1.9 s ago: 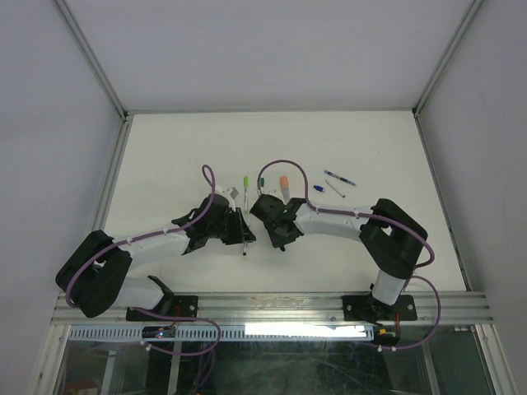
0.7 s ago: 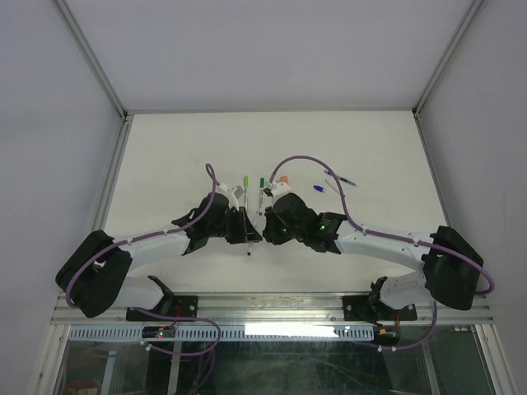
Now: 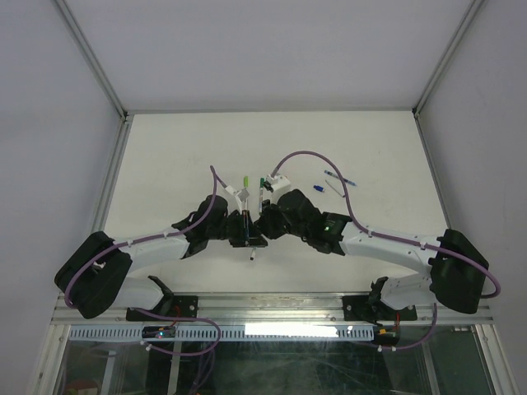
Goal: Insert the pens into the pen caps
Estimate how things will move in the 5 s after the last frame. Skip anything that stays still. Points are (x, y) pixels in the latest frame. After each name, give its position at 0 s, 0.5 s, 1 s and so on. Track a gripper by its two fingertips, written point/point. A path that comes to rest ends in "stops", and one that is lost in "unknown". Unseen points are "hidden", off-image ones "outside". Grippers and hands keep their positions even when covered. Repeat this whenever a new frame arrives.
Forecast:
robot's right gripper: (256, 225)/(257, 224) (255, 225)/(256, 225) (254, 224)/(255, 223) (254, 223)/(255, 223) (253, 222)/(254, 222) (247, 227)/(249, 225) (252, 228)/(254, 226) (268, 231)/(276, 228) (307, 267)/(317, 266) (323, 298)/(333, 297) (324, 305)/(335, 304)

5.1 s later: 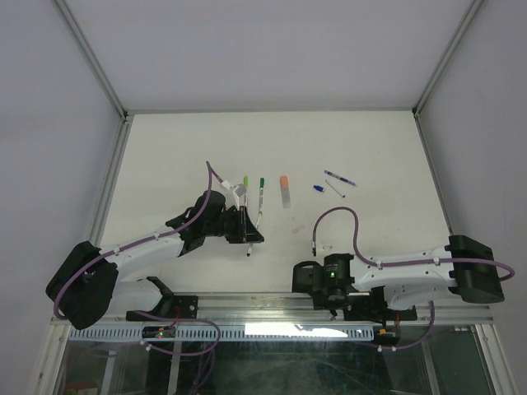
white pen with black end: (254, 235) (254, 236) (254, 236) (254, 236) (255, 236) (255, 236) (255, 235) (256, 234) (256, 231) (256, 223) (256, 224)
black pen cap: (333, 312) hidden hidden hidden hidden (268, 245) (268, 236) (268, 220) (271, 203) (284, 188) (279, 183)
robot's left gripper: (261, 238)/(263, 238) (261, 239)/(263, 239) (261, 240)/(263, 240) (261, 240)/(263, 240) (262, 240)/(263, 240) (262, 239)/(264, 239) (265, 240)/(266, 240) (266, 238)/(267, 238) (265, 233)/(267, 233) (265, 227)/(266, 228) (266, 228)/(267, 230)
robot's right gripper: (322, 307)/(334, 306) (323, 309)/(334, 309) (323, 309)/(330, 310) (323, 305)/(324, 305) (301, 281)/(303, 281) (277, 257)/(278, 257) (261, 245)/(262, 244) (256, 233)/(257, 232) (270, 207)/(271, 206) (281, 192)/(282, 193) (274, 188)/(275, 189)

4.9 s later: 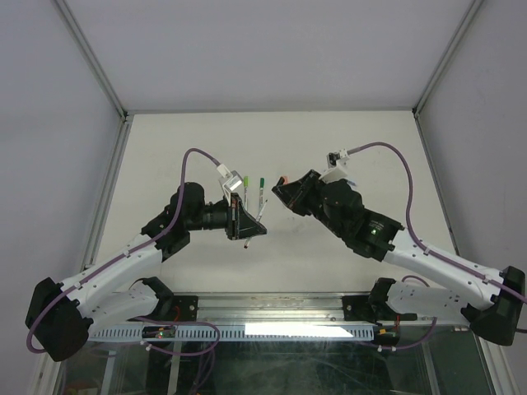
white pen with black end: (256, 224) (256, 225) (256, 224) (256, 223) (256, 223) (257, 221) (258, 217) (259, 203) (259, 183) (254, 178) (253, 179)
black pen cap: (280, 183) (274, 184) (273, 185) (273, 185) (271, 187) (268, 191) (266, 190) (265, 176) (263, 156) (258, 152) (257, 154)
robot's left gripper: (266, 228)/(267, 230) (266, 229)/(267, 230) (266, 229)/(267, 230) (266, 228)/(267, 229) (266, 227)/(267, 229) (266, 225)/(267, 226) (268, 218)/(269, 218) (269, 206)/(271, 207) (270, 180)/(271, 181) (265, 176)/(266, 177) (264, 182)/(266, 183)
robot's right gripper: (275, 188)/(276, 188) (269, 190)/(270, 190) (268, 192)/(269, 192) (269, 192)/(270, 192) (268, 193)/(269, 193) (265, 196)/(266, 196) (261, 198)/(262, 198) (261, 188)/(262, 188) (256, 176)/(262, 174) (267, 164)/(278, 162) (253, 145)/(266, 144)

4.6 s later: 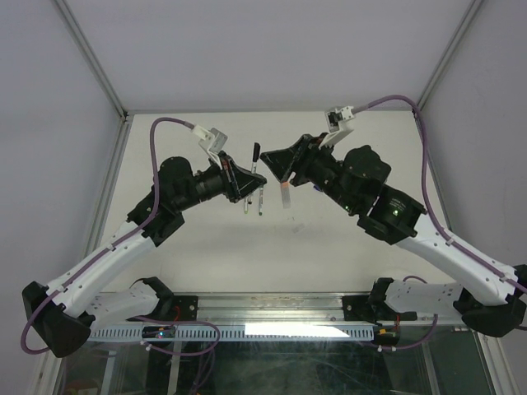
white pen with black end: (253, 177) (253, 180) (253, 182) (254, 184) (254, 185) (254, 189) (254, 200) (253, 206) (250, 201) (247, 197) (245, 191)
black pen cap: (256, 151) (257, 155) (257, 159) (258, 161) (258, 162) hidden hidden hidden hidden (252, 170) (249, 165)
robot's left gripper: (264, 177)/(266, 179) (264, 183)/(266, 184) (264, 184)/(266, 186) (265, 184)/(266, 186) (265, 185)/(266, 187) (263, 188)/(265, 189) (265, 195)/(266, 196) (260, 222)/(262, 223) (258, 220)/(259, 221) (260, 205)/(261, 207) (254, 179)/(256, 181)
robot's right gripper: (263, 154)/(275, 152) (255, 146)/(268, 145) (257, 141)/(271, 142) (249, 150)/(255, 150) (250, 152)/(252, 152) (245, 159)/(247, 159) (246, 166)/(248, 166) (245, 194)/(247, 195) (246, 190)/(248, 190) (245, 176)/(248, 175) (262, 193)/(274, 190)

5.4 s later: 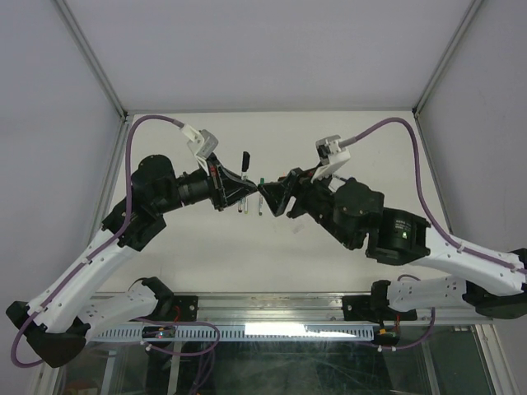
white pen with black end: (243, 186) (244, 189) (246, 190) (246, 190) (248, 191) (244, 208) (244, 201) (244, 184) (241, 179) (234, 201) (229, 201)
black pen cap: (246, 160) (247, 166) hidden (249, 168) (252, 168) hidden hidden hidden (242, 154) (237, 176) hidden
robot's left gripper: (255, 184)/(257, 186) (256, 188)/(258, 189) (258, 189)/(260, 191) (259, 190)/(260, 192) (259, 187)/(261, 189) (257, 202)/(258, 203) (255, 201)/(257, 203) (257, 175)/(259, 177) (251, 175)/(253, 176) (237, 199)/(239, 199) (230, 205)/(233, 205)
robot's right gripper: (261, 183)/(279, 177) (247, 153)/(264, 148) (237, 160)/(247, 156) (237, 158)/(243, 155) (240, 158)/(242, 157) (240, 174)/(242, 174) (239, 168)/(240, 168) (236, 146)/(242, 145) (273, 169)/(285, 165) (289, 212)/(305, 211) (299, 225)/(314, 225)

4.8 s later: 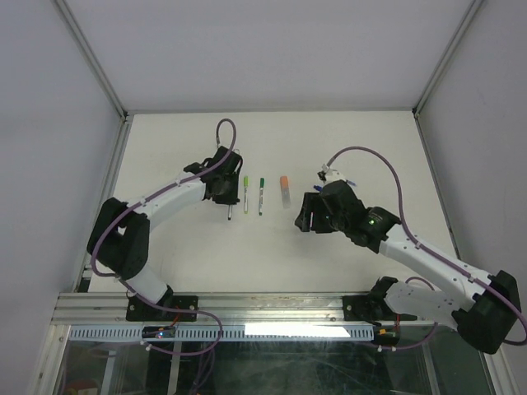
robot's left gripper: (232, 202)/(235, 202) (228, 202)/(231, 202) (228, 203)/(233, 203) (229, 202)/(231, 202) (226, 199)/(230, 198) (223, 180)/(232, 179) (205, 189)/(217, 189) (202, 200)/(214, 200) stops
robot's right gripper: (297, 222)/(313, 221) (300, 232)/(315, 232) (297, 235)/(312, 236) (298, 235)/(312, 236) (299, 237)/(314, 238) (302, 227)/(318, 227) (309, 196)/(326, 196) (327, 173)/(344, 174) (335, 169)/(349, 166) (336, 175)/(343, 173) (344, 176)/(346, 175)

